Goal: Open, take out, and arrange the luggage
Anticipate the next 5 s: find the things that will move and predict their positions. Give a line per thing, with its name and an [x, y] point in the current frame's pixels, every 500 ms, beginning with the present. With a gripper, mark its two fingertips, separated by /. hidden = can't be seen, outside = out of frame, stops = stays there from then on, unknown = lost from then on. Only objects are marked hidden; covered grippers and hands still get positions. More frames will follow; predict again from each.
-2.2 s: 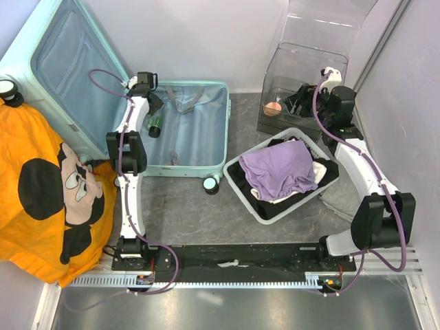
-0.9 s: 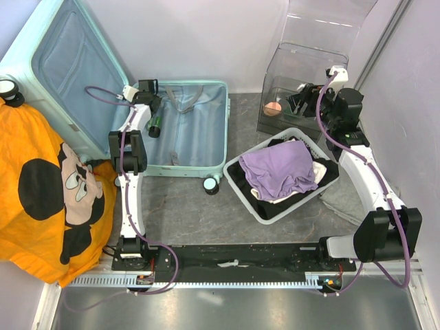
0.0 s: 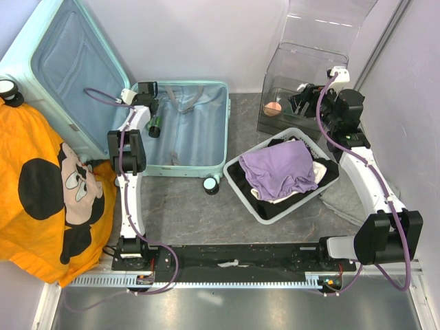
robot's left gripper: [152, 108]/[152, 108] [148, 104]/[148, 104] [151, 108]/[154, 98] [152, 111]/[156, 99] [153, 108]/[153, 104] [154, 107]/[154, 107] [150, 108]/[152, 103] [148, 101]/[153, 90] [154, 111]/[157, 100] [153, 106]/[153, 95] [152, 101]/[149, 91]

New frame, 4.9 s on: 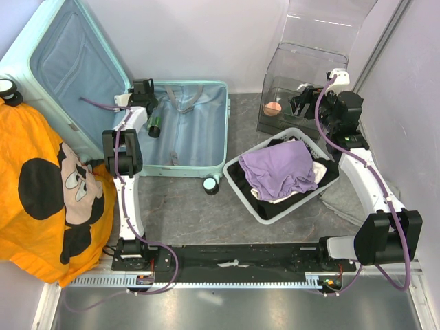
robot's left gripper: [152, 102]/[150, 91] [152, 103]/[150, 93] [152, 111]/[150, 102] [150, 114]/[149, 105] [149, 113]/[148, 105] [151, 104]/[150, 98] [159, 111]/[161, 103] [152, 104]/[158, 96] [148, 101]/[155, 92] [153, 108]/[157, 99] [154, 104]/[154, 104]
robot's right gripper: [290, 98]/[308, 97] [290, 98]/[308, 97] [290, 99]/[308, 98] [290, 99]/[308, 98] [290, 99]/[308, 98] [290, 99]/[308, 98] [289, 98]/[307, 98] [288, 99]/[306, 98] [289, 98]/[306, 97] [294, 94]/[313, 92] [296, 94]/[315, 93]

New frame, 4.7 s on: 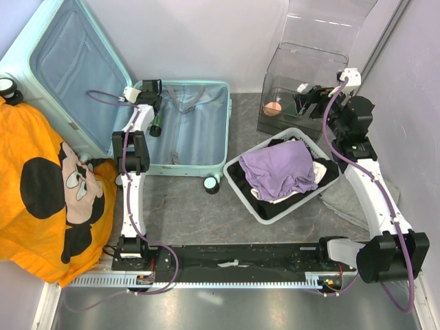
dark green round compact: hidden hidden hidden hidden hidden hidden hidden [163, 105] [182, 94] [194, 124] [201, 129]
robot's left gripper: [154, 108]/[155, 101] [156, 102]/[156, 102] [161, 99]/[161, 99] [175, 101]/[175, 101] [161, 105]/[165, 101] [154, 103]/[159, 99] [159, 112]/[160, 111] [162, 106]/[162, 106] [182, 86]/[182, 86] [194, 120]/[194, 120] [203, 125]/[203, 125]
robot's right gripper: [295, 94]/[314, 92] [296, 95]/[315, 93] [293, 97]/[312, 96] [277, 97]/[292, 95] [268, 106]/[283, 101] [269, 111]/[284, 106] [269, 113]/[284, 108] [268, 111]/[283, 106] [235, 117]/[246, 113] [210, 125]/[218, 122] [207, 122]/[213, 119]

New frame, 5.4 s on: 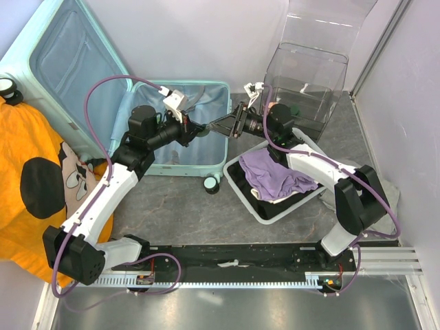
dark green round compact: [202, 130] [201, 130] [202, 130] [214, 126] [244, 111] [275, 96] [290, 97] [292, 109] stops
robot's left gripper: [204, 127]/[204, 127] [204, 127]/[204, 127] [205, 127]/[205, 127] [205, 128]/[205, 128] [200, 122]/[209, 130] [172, 117]/[195, 127] [173, 126]/[195, 134] [175, 127]/[196, 135] [176, 127]/[197, 135] [176, 128]/[197, 135] [179, 130]/[199, 137]
robot's right gripper: [207, 127]/[210, 124] [206, 127]/[209, 126] [206, 128]/[208, 127] [206, 128]/[206, 128] [211, 129]/[211, 129] [268, 94]/[268, 94] [289, 97]/[289, 97] [293, 100]/[293, 100] [296, 108]/[297, 108] [291, 101]/[307, 103] [336, 9]/[364, 11]

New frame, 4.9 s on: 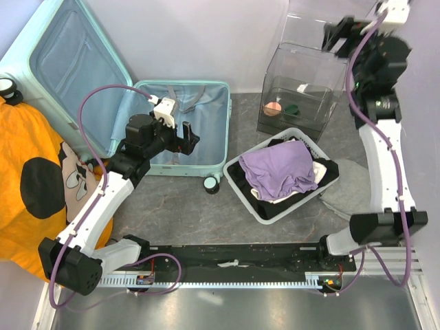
dark green round compact: [292, 109] [292, 109] [292, 109] [292, 109] [292, 109] [292, 109] [292, 109] [292, 109] [292, 109] [283, 103] [274, 95]
clear acrylic cosmetics organizer: [301, 91] [301, 91] [301, 91] [301, 91] [301, 91] [301, 91] [301, 91] [301, 91] [301, 91] [292, 84] [281, 78]
clear organizer lid: [324, 22] [324, 22] [324, 22] [323, 24] [319, 31] [316, 37] [306, 71] [305, 74] [305, 74] [294, 67] [283, 60]
robot's right gripper: [327, 25]/[354, 27] outside outside outside [359, 7]/[372, 1] [354, 20]/[368, 12] [346, 61]/[366, 52] [346, 88]/[364, 94] [338, 97]/[349, 99] [317, 100]/[324, 100] [304, 89]/[310, 89]

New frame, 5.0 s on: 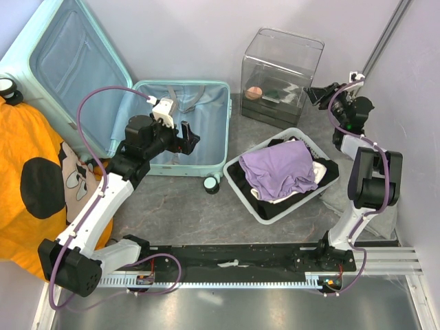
grey basket of clothes: [282, 175] [282, 175] [282, 175] [282, 175] [282, 175] [282, 175] [282, 175] [282, 175] [282, 185] [282, 193] [282, 195]
robot's right gripper: [304, 89]/[310, 89] [309, 91]/[319, 95] [262, 113]/[269, 117] [265, 108]/[270, 115] [263, 109]/[266, 115] [267, 105]/[269, 111] [268, 103]/[269, 108] [270, 105]/[270, 105] [270, 113]/[270, 113] [270, 120]/[270, 120] [271, 123]/[271, 124]

